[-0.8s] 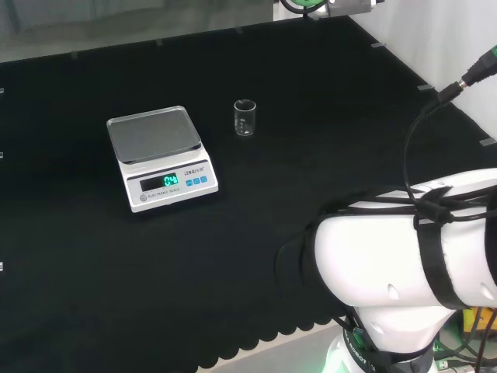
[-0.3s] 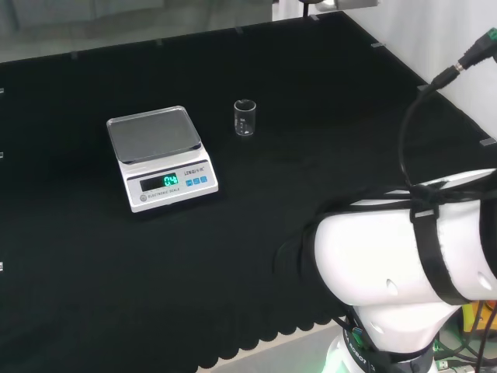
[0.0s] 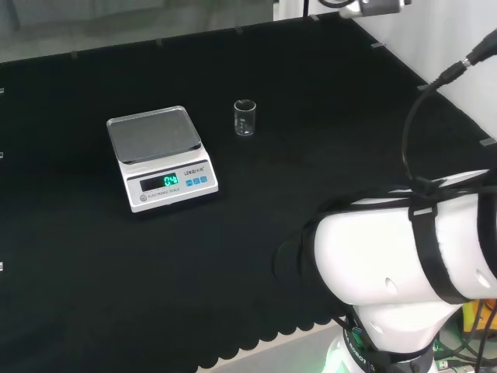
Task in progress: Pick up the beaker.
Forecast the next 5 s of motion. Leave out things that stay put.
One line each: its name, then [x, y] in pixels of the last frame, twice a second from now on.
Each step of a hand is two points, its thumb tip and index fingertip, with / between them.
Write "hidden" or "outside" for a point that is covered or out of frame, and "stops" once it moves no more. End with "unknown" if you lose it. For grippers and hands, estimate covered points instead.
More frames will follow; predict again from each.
five-fingered robot hand: outside outside [235, 7]/[290, 12] [226, 25]/[277, 26] [216, 43]/[263, 40] [209, 60]/[252, 54] [211, 74]/[253, 67] [214, 88]/[255, 81] [218, 99]/[257, 91] [225, 107]/[262, 99] [226, 117]/[259, 105]

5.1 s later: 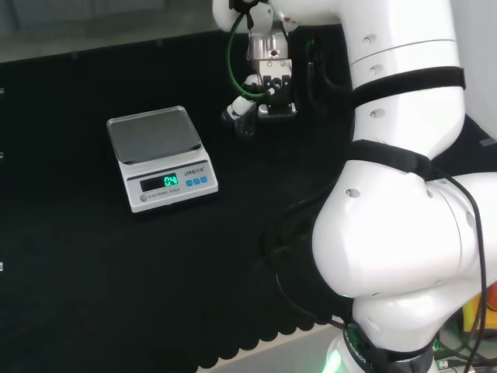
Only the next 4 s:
small clear glass beaker: [245, 117] [245, 117] [245, 117] [245, 117] [240, 116] [236, 114] [235, 108] [238, 95] [241, 85]
five-fingered robot hand: [226, 120]/[259, 106] [228, 127]/[255, 108] [235, 126]/[252, 108] [241, 126]/[249, 110] [237, 124]/[245, 108] [233, 123]/[241, 107] [231, 116]/[240, 100] [235, 102]/[243, 87] [238, 91]/[246, 77]

